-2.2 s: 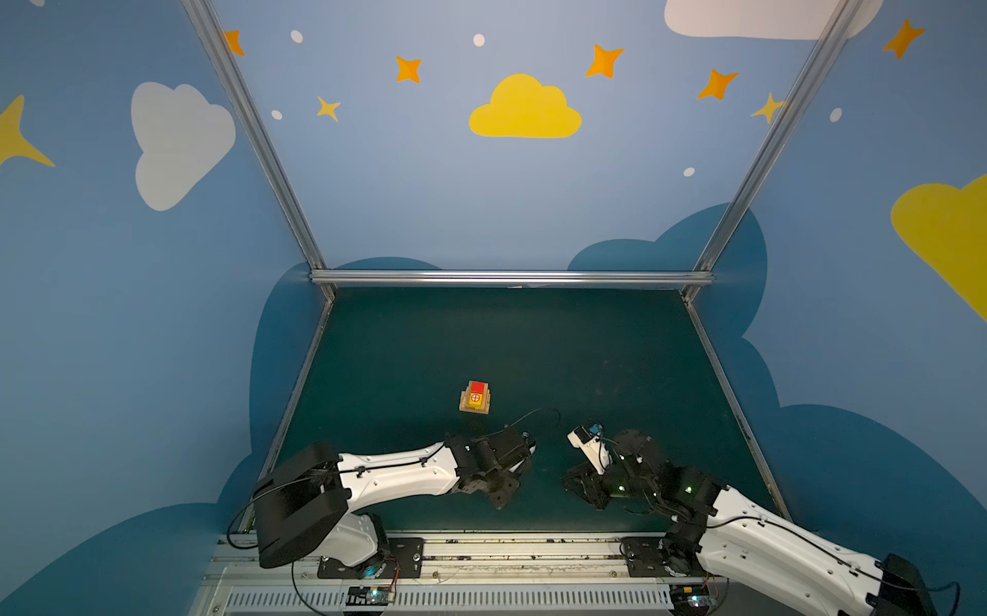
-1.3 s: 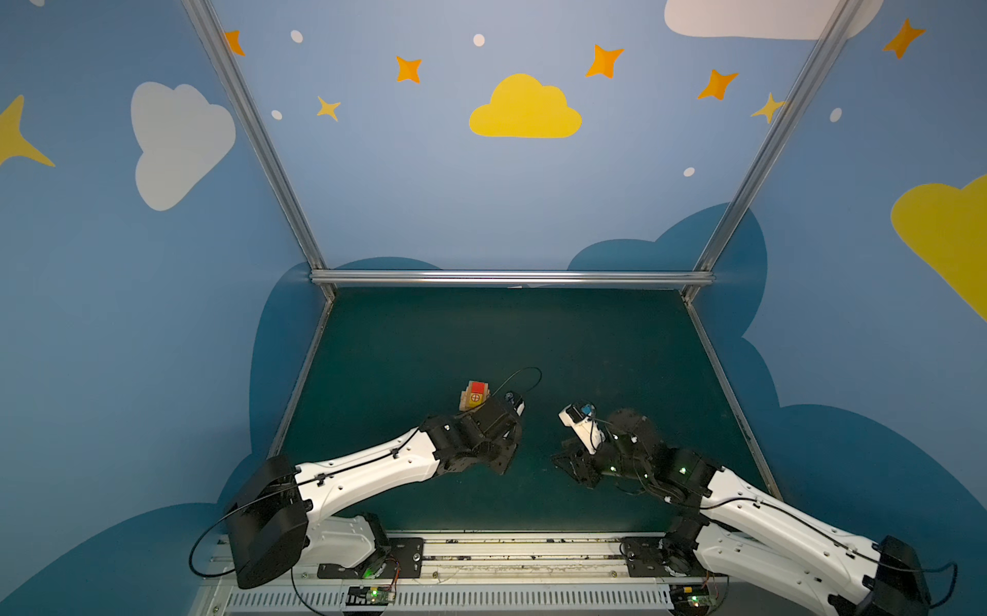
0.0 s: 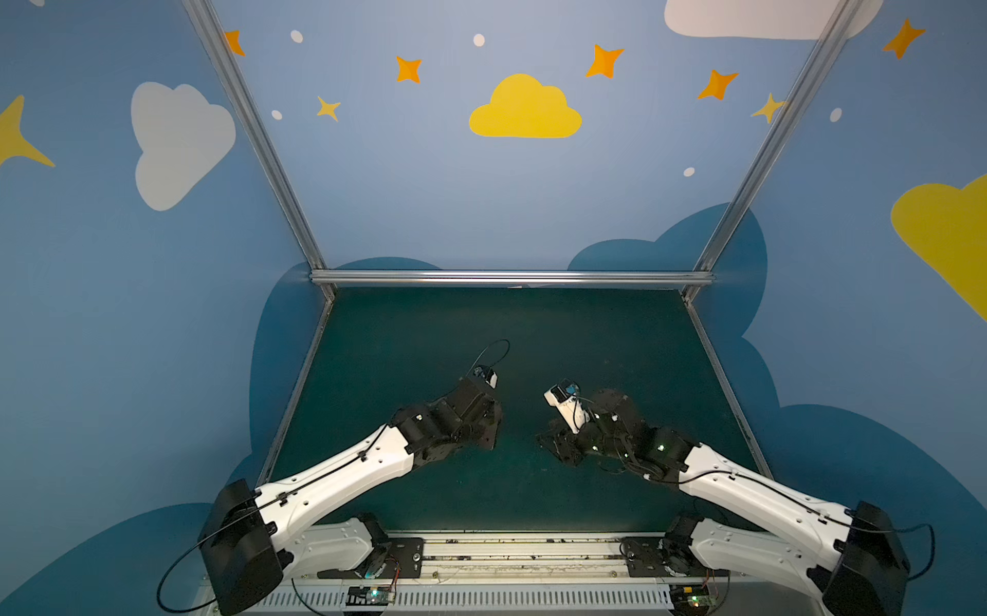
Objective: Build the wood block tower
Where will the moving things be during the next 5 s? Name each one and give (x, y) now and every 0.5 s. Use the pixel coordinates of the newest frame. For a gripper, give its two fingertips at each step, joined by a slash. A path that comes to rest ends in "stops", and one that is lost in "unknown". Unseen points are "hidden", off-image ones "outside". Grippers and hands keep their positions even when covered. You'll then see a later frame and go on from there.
left gripper: (481, 447)/(493, 450) (466, 422)/(478, 423) (467, 408)/(479, 409) (470, 397)/(483, 399) stops
right gripper: (537, 442)/(543, 433) (517, 433)/(523, 425) (509, 427)/(515, 418) (506, 419)/(512, 411) (510, 414)/(515, 407) (509, 411)/(514, 403) stops

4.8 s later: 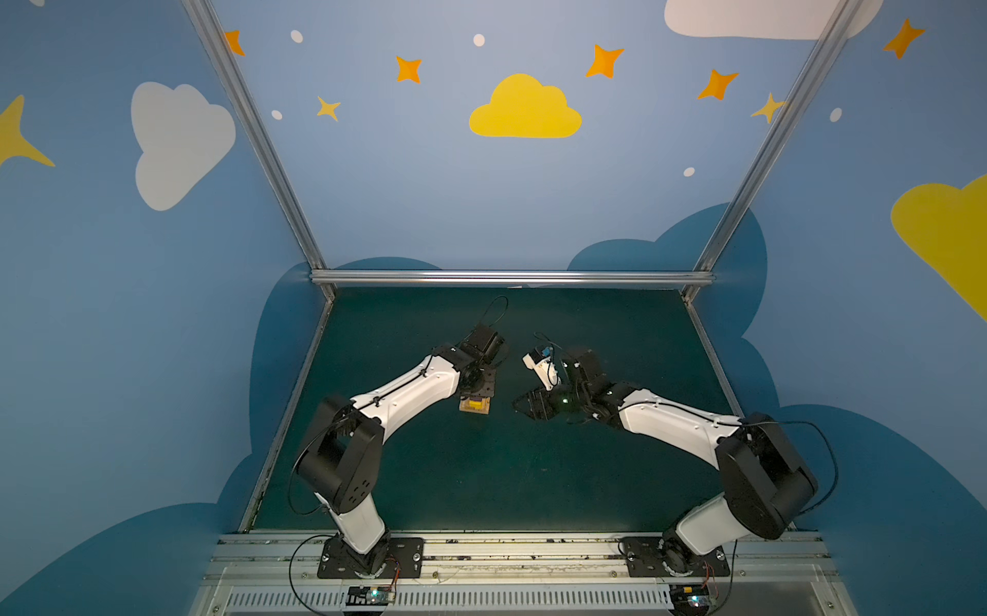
left gripper: (470, 393)/(483, 394) (470, 393)/(483, 394) (470, 393)/(483, 394) (470, 393)/(483, 394) (469, 392)/(485, 394) (468, 391)/(486, 393) (466, 390)/(488, 392) (460, 387)/(482, 389) (446, 381)/(464, 384) (432, 375)/(446, 378) (397, 381)/(409, 389)
right gripper: (514, 408)/(517, 399) (514, 408)/(518, 399) (514, 408)/(518, 399) (514, 408)/(518, 399) (514, 408)/(518, 399) (514, 408)/(518, 399) (514, 408)/(518, 399) (511, 405)/(515, 396) (504, 396)/(508, 387) (498, 388)/(501, 379) (585, 393)/(590, 377)

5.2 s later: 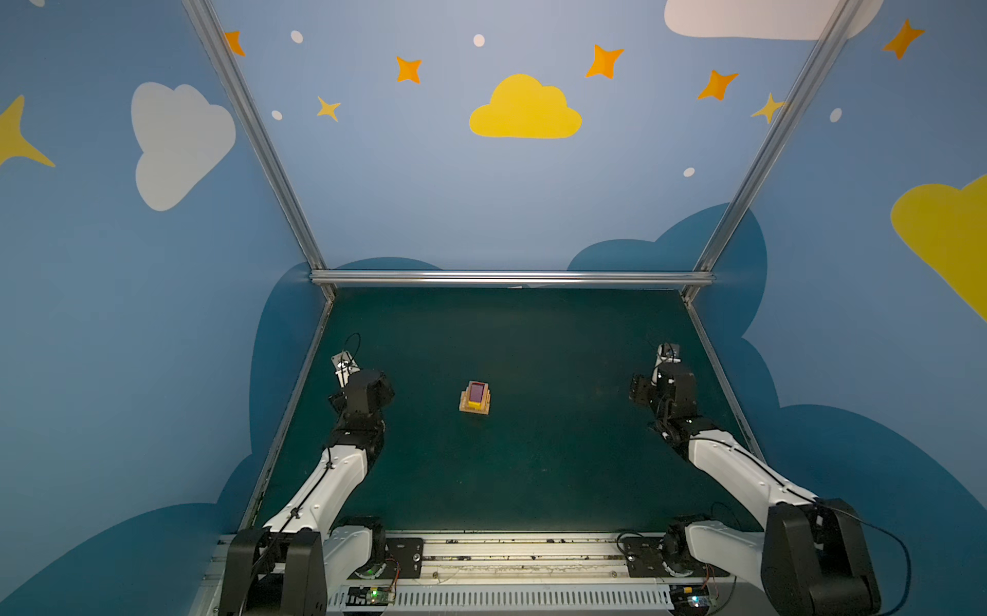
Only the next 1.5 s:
left gripper: (381, 385)/(392, 394) (398, 379)/(407, 396) (408, 379)/(415, 396) (410, 379)/(416, 396)

